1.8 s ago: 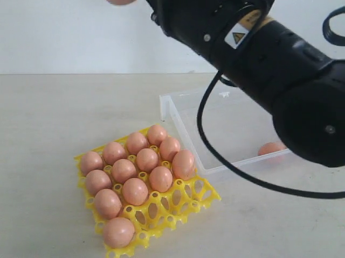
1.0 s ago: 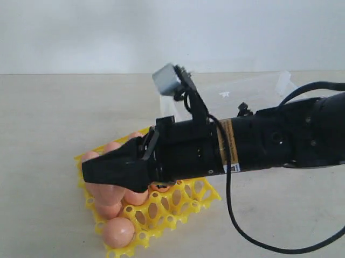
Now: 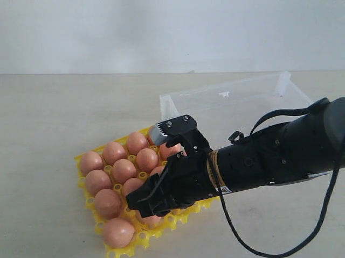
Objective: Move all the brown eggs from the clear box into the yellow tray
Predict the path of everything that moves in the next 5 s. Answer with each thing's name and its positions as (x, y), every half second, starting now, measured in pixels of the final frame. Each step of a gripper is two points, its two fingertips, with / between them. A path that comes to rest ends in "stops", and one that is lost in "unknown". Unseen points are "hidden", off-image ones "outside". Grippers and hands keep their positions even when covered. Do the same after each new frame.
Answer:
robot's right gripper: (129, 201)/(145, 191) (124, 203)/(139, 191) (127, 202)/(143, 191) (125, 203)/(140, 191) (122, 205)/(143, 189) (108, 175)/(131, 159) (182, 30)/(208, 27) (273, 102)/(286, 95) (240, 118)/(264, 96) (252, 132)/(269, 110) (251, 150)/(266, 129)

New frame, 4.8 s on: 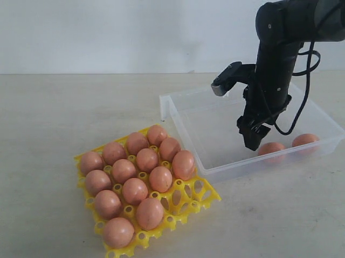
brown egg: (272, 152) (274, 153) (276, 153) (278, 153) (257, 136) (268, 149) (270, 156) (272, 156) (274, 155) (277, 153) (264, 127)
robot's right gripper: (251, 145)/(266, 123) (260, 154)/(276, 134) (261, 169)/(279, 151) (260, 163)/(275, 151) (238, 138)/(254, 130) (243, 130)/(243, 129) (245, 148)/(268, 139) (251, 154)/(271, 143) (262, 161)/(285, 153) (263, 156)/(280, 150) (263, 141)/(280, 135)

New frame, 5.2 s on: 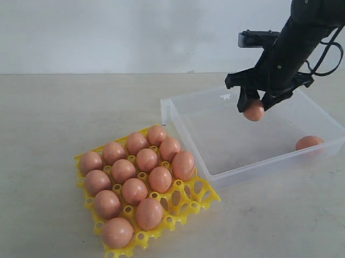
brown egg: (253, 109) (261, 88) (267, 82) (255, 82) (242, 35) hidden hidden (162, 95) (151, 141) (150, 167) (150, 177)
robot's right gripper: (239, 108)/(258, 107) (223, 113)/(243, 112) (261, 65)/(287, 66) (217, 128)/(241, 120) outside outside (171, 67)/(195, 60) (157, 28)/(178, 33) (128, 122)/(136, 120) (143, 168)/(149, 152) (142, 191)/(147, 173)

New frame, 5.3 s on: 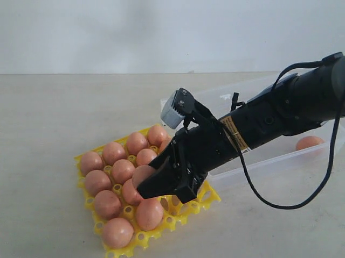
brown egg: (146, 181) (158, 144) (180, 178) (179, 192) (175, 198) stops
robot's right gripper: (140, 192)/(146, 174) (151, 156)/(158, 139) (179, 196)/(187, 177) (171, 208)/(178, 189) (164, 195)/(173, 178) (160, 199)/(172, 177) (151, 175)/(167, 159) outside outside outside (314, 118)/(314, 117)

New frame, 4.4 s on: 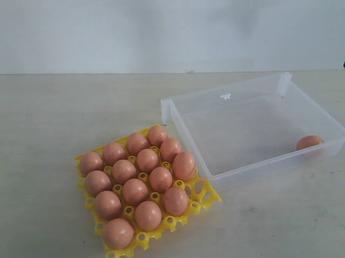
brown egg: (310, 146) (310, 146) (310, 146) (310, 145) (313, 143) (315, 140) (318, 139) (322, 142) stops
robot's right gripper: outside (313, 112)/(313, 112) (307, 134)/(306, 114) (310, 145)/(310, 125) (302, 153)/(308, 134) (292, 143)/(311, 131) (267, 96)/(291, 92) (306, 125)/(320, 111) (311, 134)/(328, 120) (312, 150)/(327, 137) (310, 153)/(325, 142)

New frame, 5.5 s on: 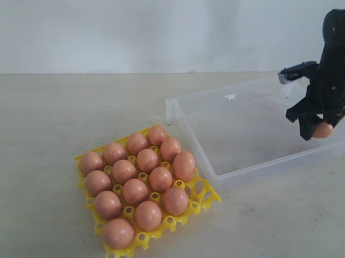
brown egg: (148, 216) (148, 216) (148, 216) (148, 216) (148, 216) (148, 216) (148, 216) (148, 216) (146, 217) (144, 218) (142, 219)
brown egg: (175, 201) (175, 201) (175, 201) (175, 201) (175, 201) (175, 201) (175, 201) (175, 201) (173, 202) (170, 204) (168, 205)
brown egg: (320, 129) (295, 85) (234, 80) (173, 75) (148, 100) (177, 168) (191, 168) (194, 173) (194, 181) (195, 189) (196, 193)
robot's right gripper: (306, 139)/(325, 131) (278, 89)/(299, 89) (219, 19)/(245, 14) (158, 89)/(185, 93) (129, 99)/(141, 104) (164, 177)/(179, 162) (184, 172)/(200, 159) (181, 184)/(197, 171) (180, 191)/(196, 179) (171, 190)/(194, 175) (164, 146)/(189, 131)

